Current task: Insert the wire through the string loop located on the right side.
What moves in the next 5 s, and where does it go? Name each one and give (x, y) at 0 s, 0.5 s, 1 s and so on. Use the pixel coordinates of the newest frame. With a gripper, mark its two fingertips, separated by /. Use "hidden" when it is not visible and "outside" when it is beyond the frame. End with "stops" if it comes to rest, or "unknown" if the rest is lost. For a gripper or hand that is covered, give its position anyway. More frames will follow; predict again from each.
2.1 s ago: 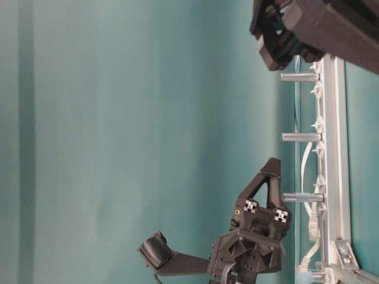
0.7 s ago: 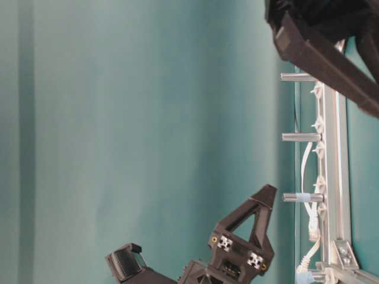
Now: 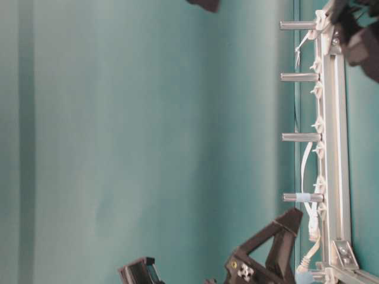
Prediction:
left gripper: (296, 209)/(298, 211) (309, 225)/(313, 227) stops

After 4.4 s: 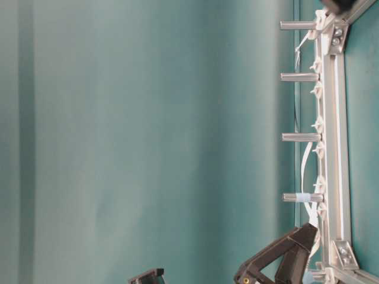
left gripper: (310, 225)/(314, 226) (310, 224)/(313, 225) (309, 224)/(313, 225) (307, 221)/(310, 222) (305, 220)/(309, 221) (303, 218)/(306, 219) (303, 217)/(307, 218) (304, 217)/(307, 218) (303, 216)/(306, 217) (302, 215)/(306, 216) (303, 217)/(310, 218)

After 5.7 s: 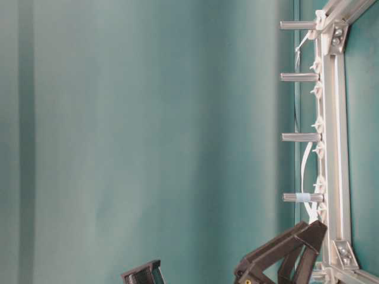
left gripper: (305, 224)/(323, 224) (318, 211)/(339, 214) (349, 186)/(368, 196) (368, 164)/(378, 180) outside outside outside outside outside outside outside

